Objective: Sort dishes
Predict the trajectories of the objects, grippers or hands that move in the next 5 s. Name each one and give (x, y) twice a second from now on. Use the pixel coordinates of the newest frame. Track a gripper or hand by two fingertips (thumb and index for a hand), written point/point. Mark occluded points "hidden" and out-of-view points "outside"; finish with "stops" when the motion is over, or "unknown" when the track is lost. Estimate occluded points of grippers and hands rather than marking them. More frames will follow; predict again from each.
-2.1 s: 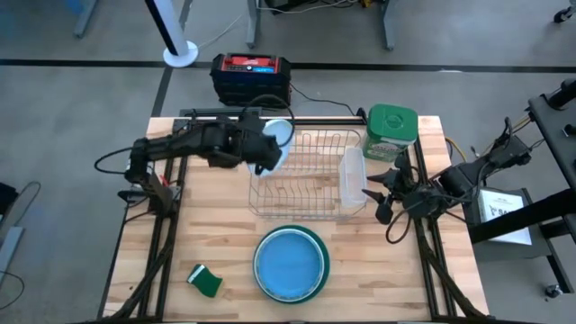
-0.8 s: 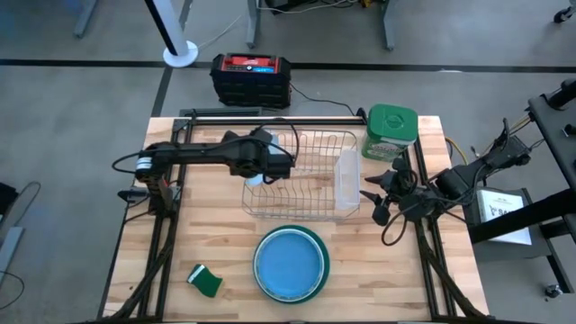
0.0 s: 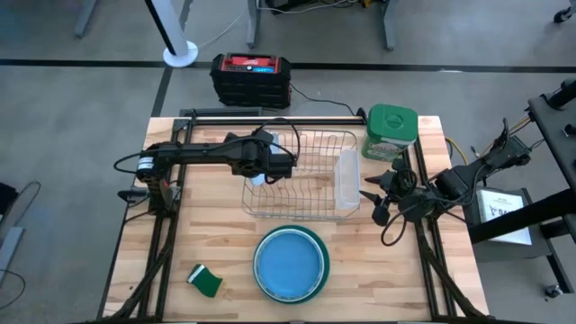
small light blue plate: (265, 159) (265, 160) (265, 165) (265, 171) stops
robot's left gripper: (254, 152)/(257, 153) (253, 152)/(258, 155) (252, 153)/(260, 156) (252, 152)/(260, 156) (266, 153)/(273, 161) (268, 177)/(274, 186) (265, 194)/(271, 203) (261, 229)/(268, 237) (257, 243)/(263, 248) (260, 250)/(266, 254) (259, 249)/(267, 254)
robot's right gripper: (360, 191)/(365, 180) (360, 191)/(365, 180) (360, 191)/(365, 180) (360, 191)/(365, 180) (356, 234)/(354, 222) (351, 226)/(351, 223) (355, 210)/(355, 210) (364, 227)/(364, 227) stops

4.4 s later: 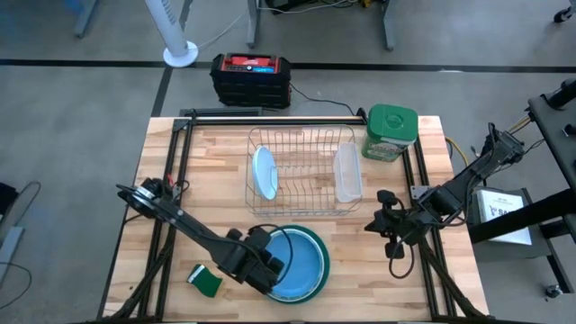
robot's left gripper: (259, 249)/(265, 253) (259, 249)/(266, 254) (259, 249)/(267, 255) (259, 250)/(267, 255) (258, 253)/(266, 258) (259, 250)/(266, 256) (260, 251)/(263, 254) (262, 252)/(262, 252) (268, 239)/(268, 239) (280, 233)/(280, 233) (275, 243)/(275, 243)

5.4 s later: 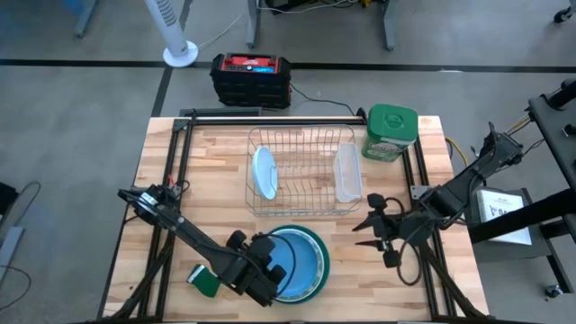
blue plate: (285, 265) (285, 265) (285, 265) (285, 265) (285, 265) (285, 265) (287, 264) (292, 264) (307, 267) stops
robot's left gripper: (266, 251)/(267, 252) (261, 247)/(266, 251) (260, 247)/(265, 250) (259, 246)/(265, 249) (260, 247)/(264, 250) (261, 248)/(261, 248) (265, 243)/(265, 243) (276, 239)/(276, 239) (292, 244)/(293, 244) stops
robot's right gripper: (356, 243)/(353, 231) (356, 244)/(353, 231) (356, 244)/(353, 232) (356, 244)/(353, 231) (356, 243)/(353, 232) (356, 243)/(353, 232) (354, 239)/(352, 230) (346, 243)/(344, 233) (327, 251)/(325, 235) (319, 243)/(319, 227) (312, 240)/(312, 236)

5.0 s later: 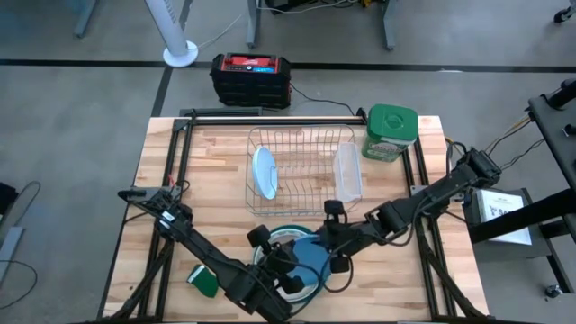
blue plate: (306, 264) (320, 252) (335, 241) (319, 213) (304, 185) (288, 157) (285, 159) (282, 160) (282, 162) (280, 165) (279, 166)
human hand: outside outside outside outside outside (316, 318)/(320, 313) (308, 314)/(311, 308) (301, 310)/(304, 304) (299, 311)/(302, 305) (296, 311)/(298, 306) (294, 310)/(297, 303)
robot's left gripper: (294, 240)/(294, 240) (285, 241)/(291, 252) (281, 242)/(285, 256) (281, 236)/(285, 250) (276, 226)/(280, 240) (247, 200)/(254, 213) (229, 185)/(236, 198) (220, 181)/(228, 193) stops
robot's right gripper: (312, 240)/(312, 236) (317, 235)/(317, 235) (341, 214)/(341, 214) (341, 179)/(341, 179) (315, 151)/(315, 150) (290, 136)/(289, 136) (283, 139)/(283, 139) (281, 141)/(281, 141) (282, 145)/(282, 145) (280, 149)/(280, 149) (277, 151)/(277, 151)

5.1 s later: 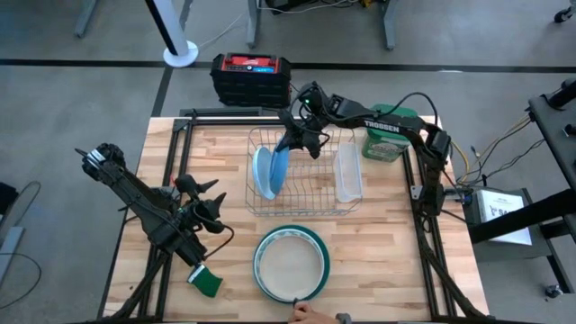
human hand: (294, 310)/(297, 303) (294, 310)/(297, 303) (295, 310)/(297, 302) (300, 303)/(307, 297) outside outside outside outside outside outside outside
robot's left gripper: (219, 181)/(226, 193) (219, 181)/(226, 193) (219, 181)/(226, 193) (219, 181)/(226, 193) (219, 181)/(226, 192) (219, 181)/(226, 192) (219, 181)/(226, 192) (221, 183)/(228, 194) (249, 223)/(254, 236) (255, 242)/(261, 253) (261, 249)/(268, 259)
robot's right gripper: (277, 152)/(277, 152) (279, 153)/(277, 152) (279, 154)/(276, 151) (284, 145)/(279, 139) (301, 144)/(301, 144) (294, 156)/(294, 156) (284, 151)/(284, 151) (306, 138)/(306, 138) (334, 162)/(334, 162) (343, 193)/(343, 193) (347, 201)/(347, 201)

